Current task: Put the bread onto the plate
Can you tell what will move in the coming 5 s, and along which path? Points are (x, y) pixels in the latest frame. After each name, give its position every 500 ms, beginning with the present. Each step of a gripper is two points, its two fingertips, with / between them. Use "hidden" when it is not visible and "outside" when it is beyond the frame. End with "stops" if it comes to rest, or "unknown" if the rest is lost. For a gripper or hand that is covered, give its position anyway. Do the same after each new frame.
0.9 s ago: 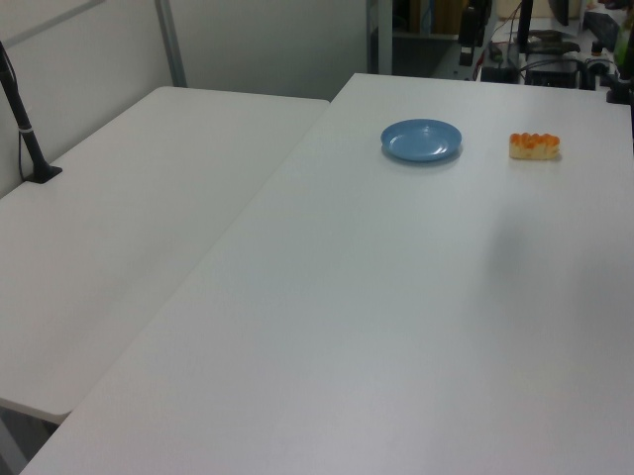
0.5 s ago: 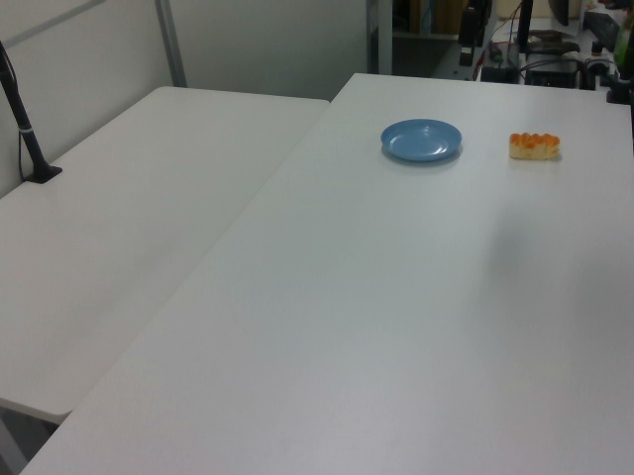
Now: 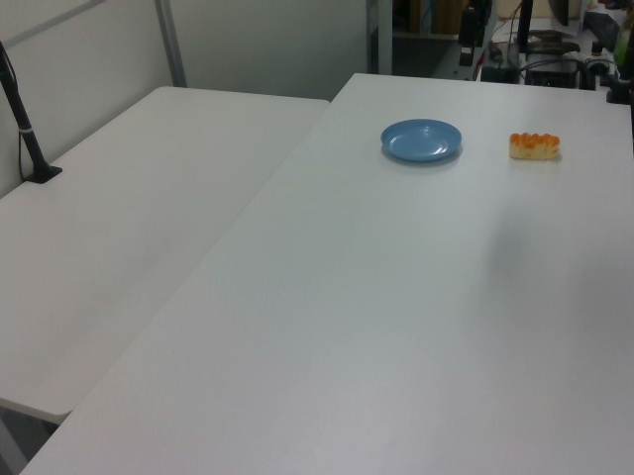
orange-topped bread: (534, 146) (534, 146) (534, 146) (534, 146) (534, 146) (534, 146) (534, 146) (534, 146) (534, 146) (525, 135) (497, 116)
gripper: (476, 47)/(466, 65) (476, 47)/(466, 65) (478, 48)/(468, 66) (501, 43)/(493, 63) (530, 52)/(532, 69) (543, 71)/(546, 87) (535, 114)/(535, 131) (536, 125)/(534, 143) (538, 133)/(535, 152) (527, 141)/(525, 147) (493, 114)/(491, 116)

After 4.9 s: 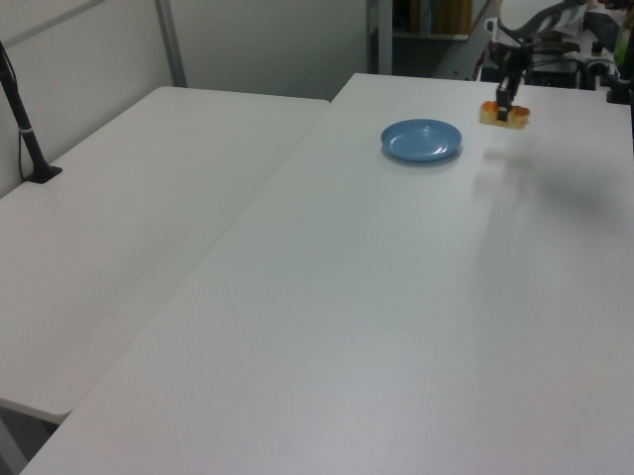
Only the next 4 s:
orange-topped bread: (504, 115) (457, 120) (435, 129) (426, 137) stops
gripper: (502, 117)/(501, 119) (457, 123)/(455, 125) (433, 132)/(431, 134) (432, 133)/(422, 140) (435, 117)/(413, 130) (479, 43)/(453, 51) (507, 23)/(476, 29) (505, 36)/(488, 52) (489, 37)/(475, 55)

